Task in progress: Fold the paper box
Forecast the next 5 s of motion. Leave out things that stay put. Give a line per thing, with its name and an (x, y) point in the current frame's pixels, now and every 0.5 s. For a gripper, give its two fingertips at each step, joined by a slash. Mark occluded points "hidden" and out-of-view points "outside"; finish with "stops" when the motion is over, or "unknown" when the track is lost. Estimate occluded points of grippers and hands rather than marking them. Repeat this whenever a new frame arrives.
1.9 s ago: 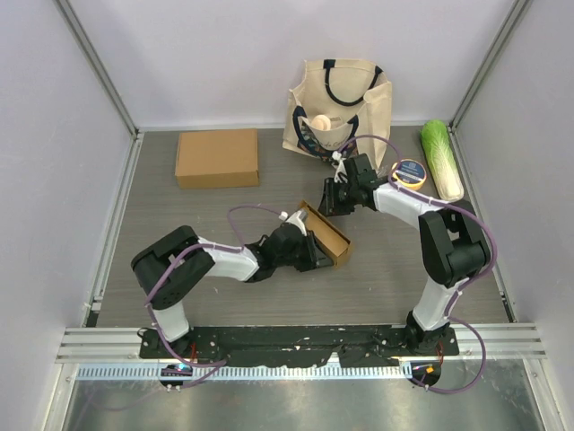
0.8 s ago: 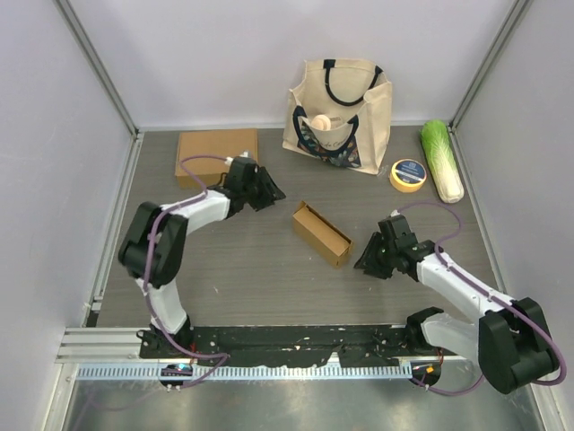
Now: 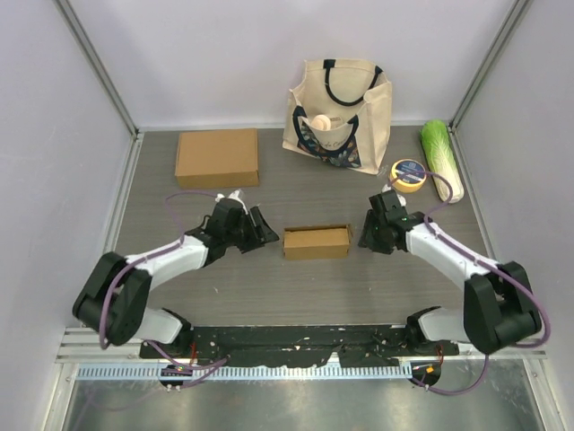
small brown paper box: (317, 242) (317, 242) (317, 242) (317, 242) (317, 239) (315, 233) (309, 223) (303, 217) (300, 224) (296, 228) (294, 220)
robot's left gripper: (263, 242)/(276, 236) (264, 225)/(281, 225) (318, 261)/(329, 273) (334, 257)/(343, 265) (332, 251)/(342, 257) (334, 245)/(346, 251) (330, 242)/(344, 249) (301, 251)/(319, 259) (264, 214)/(281, 216) (302, 256)/(312, 259) (308, 248)/(318, 252)
robot's right gripper: (361, 245)/(373, 249) (352, 232)/(365, 232) (348, 238)/(358, 236) (348, 231)/(352, 230) (350, 230)/(351, 230) (347, 230)/(348, 230) (341, 230)/(342, 230) (334, 231)/(334, 231) (333, 232)/(333, 232) (329, 234)/(330, 234) (324, 232)/(324, 232)

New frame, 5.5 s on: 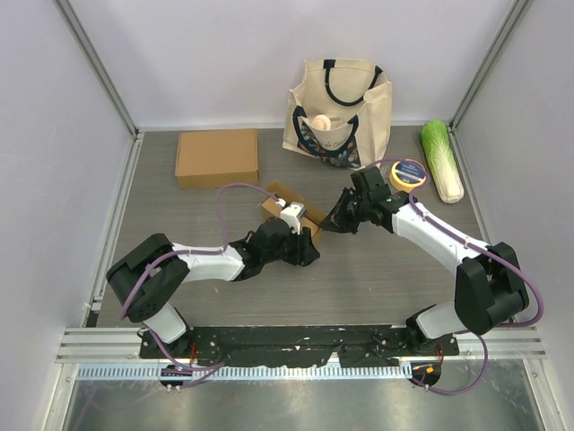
small brown paper box: (291, 213) (288, 214) (280, 219) (277, 220) (276, 225) (275, 226) (275, 226) (272, 227) (269, 227) (269, 228) (273, 230)
robot's left gripper: (308, 250)/(319, 253) (309, 250)/(320, 253) (305, 248)/(316, 251) (293, 246)/(308, 251) (220, 211)/(236, 208) (232, 215)/(242, 216) (235, 210)/(245, 212) (242, 208)/(243, 208) (239, 210)/(239, 210) (239, 210)/(239, 210) (243, 217)/(243, 217)
robot's right gripper: (321, 227)/(321, 228) (318, 224)/(319, 224) (310, 227)/(310, 227) (307, 224)/(308, 224) (307, 226)/(307, 226) (306, 225)/(307, 226) (305, 226)/(306, 227) (302, 228)/(303, 228) (301, 228)/(302, 228) (302, 228)/(303, 228) (306, 228)/(307, 228)

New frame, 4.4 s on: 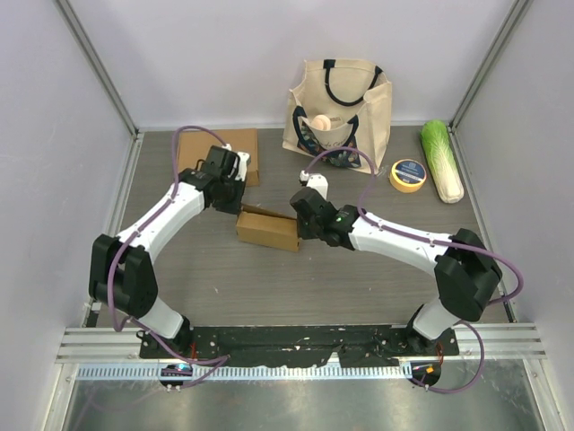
small brown paper box: (268, 228) (273, 229) (277, 230) (279, 230) (278, 229) (277, 227) (283, 229) (283, 229) (282, 227) (280, 228) (277, 230)
robot's left gripper: (239, 211)/(239, 211) (242, 213)/(242, 213) (244, 223)/(245, 223) (245, 224)/(246, 224) (245, 225)/(245, 225) (247, 220)/(248, 221) (252, 227)/(252, 227) (255, 226)/(256, 226) (257, 220)/(258, 220) (249, 230)/(249, 230) (247, 234)/(247, 234)
robot's right gripper: (301, 228)/(302, 228) (305, 228)/(306, 228) (309, 228)/(312, 228) (307, 224)/(315, 223) (303, 220)/(310, 220) (306, 218)/(311, 218) (293, 222)/(317, 219) (292, 223)/(317, 219) (291, 222)/(315, 216) (288, 219)/(312, 214) (286, 219)/(311, 214)

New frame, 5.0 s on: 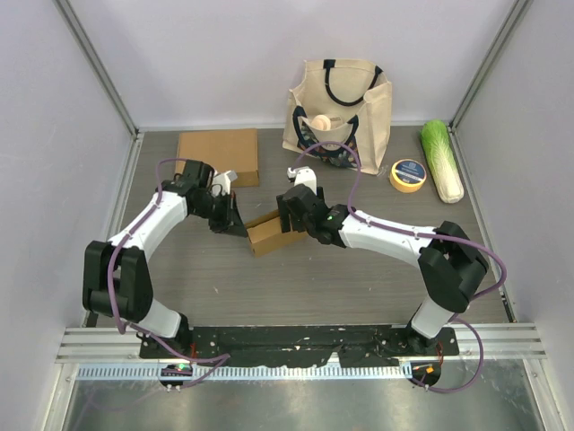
robot's left gripper: (247, 234)/(248, 234) (245, 238)/(249, 237) (231, 221)/(239, 221) (269, 207)/(270, 207) (270, 225)/(271, 225) (268, 227)/(280, 226) (282, 236)/(283, 236) (281, 256)/(283, 256) (273, 235)/(275, 235) (265, 244)/(272, 243) (265, 245)/(266, 245)
robot's right gripper: (286, 219)/(311, 214) (307, 210)/(332, 209) (305, 236)/(317, 236) (289, 248)/(290, 248) (285, 240)/(285, 240) (299, 232)/(302, 233) (288, 186)/(288, 186) (283, 203)/(283, 203) (280, 201)/(281, 201) (283, 212)/(283, 212) (284, 215)/(284, 215)

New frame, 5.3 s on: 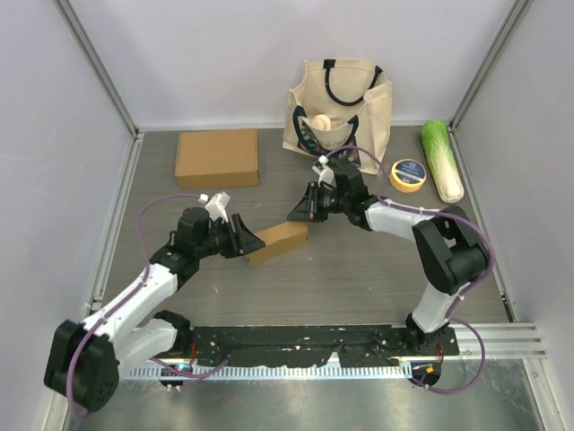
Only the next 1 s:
small brown paper box: (277, 242) (275, 242) (281, 225)
robot's left gripper: (254, 244)/(264, 242) (234, 247)/(256, 234) (252, 229)/(261, 224)
robot's right gripper: (289, 217)/(290, 217) (299, 215)/(312, 214) (300, 209)/(305, 209)

